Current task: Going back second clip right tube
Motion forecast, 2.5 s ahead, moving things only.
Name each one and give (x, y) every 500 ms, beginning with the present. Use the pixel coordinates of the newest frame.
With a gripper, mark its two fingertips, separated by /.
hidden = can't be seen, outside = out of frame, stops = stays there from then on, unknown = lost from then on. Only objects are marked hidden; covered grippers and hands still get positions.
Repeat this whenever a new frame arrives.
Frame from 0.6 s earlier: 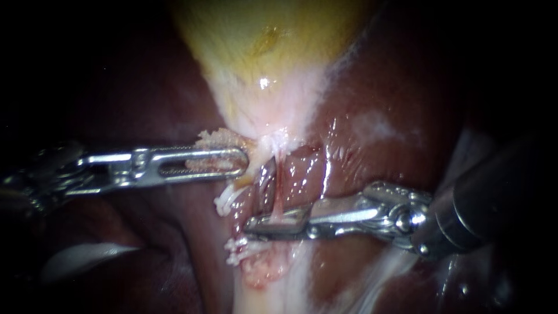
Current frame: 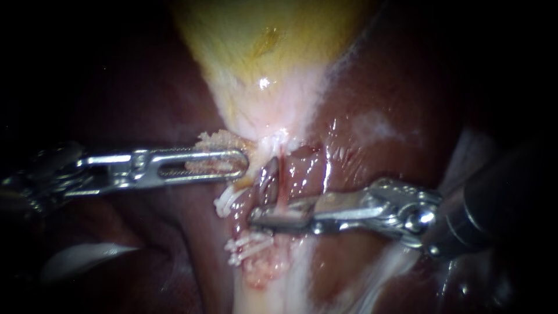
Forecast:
right gripper: (253, 212)/(249, 221) (270, 201)/(253, 234) (283, 194)/(264, 234) (306, 179)/(294, 223) (335, 160)/(332, 212) (346, 157)/(346, 210)

